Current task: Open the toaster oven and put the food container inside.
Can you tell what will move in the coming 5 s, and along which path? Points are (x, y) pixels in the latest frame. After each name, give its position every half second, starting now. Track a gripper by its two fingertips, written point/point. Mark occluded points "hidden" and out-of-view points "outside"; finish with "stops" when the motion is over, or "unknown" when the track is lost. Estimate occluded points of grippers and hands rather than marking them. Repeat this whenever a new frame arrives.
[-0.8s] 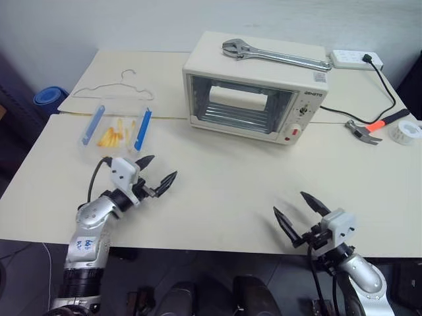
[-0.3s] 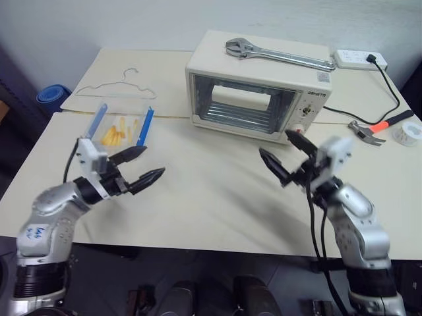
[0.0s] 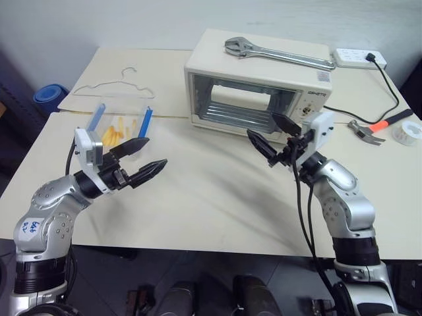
toaster oven glass door: (241, 103) (237, 103) (235, 104) (230, 118) (225, 134) (226, 148) (224, 154) (232, 154) (228, 155) stops
left gripper: (150, 139)/(167, 160) (154, 146)/(173, 165) (155, 139)/(173, 160) (151, 125)/(168, 142) (172, 116)/(180, 123) (192, 136)/(193, 138) (168, 157)/(176, 165) (80, 178)/(106, 177) (91, 146)/(100, 148) (106, 137)/(109, 140) (103, 136)/(105, 139)
right gripper: (247, 130)/(272, 113) (228, 127)/(250, 107) (235, 120)/(261, 105) (231, 146)/(256, 127) (228, 176)/(248, 151) (258, 196)/(280, 170) (281, 183)/(305, 155) (262, 185)/(280, 153) (258, 189)/(274, 156) (256, 183)/(275, 149) (255, 174)/(276, 140)

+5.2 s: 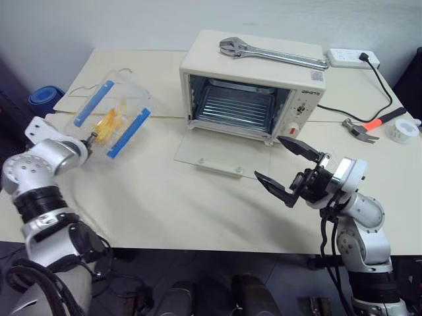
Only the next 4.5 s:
toaster oven glass door: (224, 154) (228, 154) (224, 153) (224, 153) (229, 154) (228, 153) (223, 153) (220, 153) (221, 143) (231, 104)
clear food container with blue clips and fries: (112, 116) (146, 138) (215, 135) (228, 142) (233, 143) (235, 129) (231, 114) (230, 105) stops
left gripper: (94, 133)/(97, 136) (116, 134)/(117, 138) (181, 123)/(181, 127) (212, 113)/(212, 116) (171, 149)/(175, 163) (208, 145)/(210, 147) (200, 137)/(203, 141) (177, 143)/(182, 159) (151, 156)/(154, 187) (134, 152)/(147, 176)
right gripper: (255, 171)/(277, 136) (260, 182)/(281, 150) (268, 190)/(291, 160) (266, 184)/(295, 157) (257, 204)/(264, 191) (250, 163)/(251, 160) (255, 148)/(257, 146) (276, 156)/(278, 153) (267, 171)/(269, 168) (279, 129)/(282, 126)

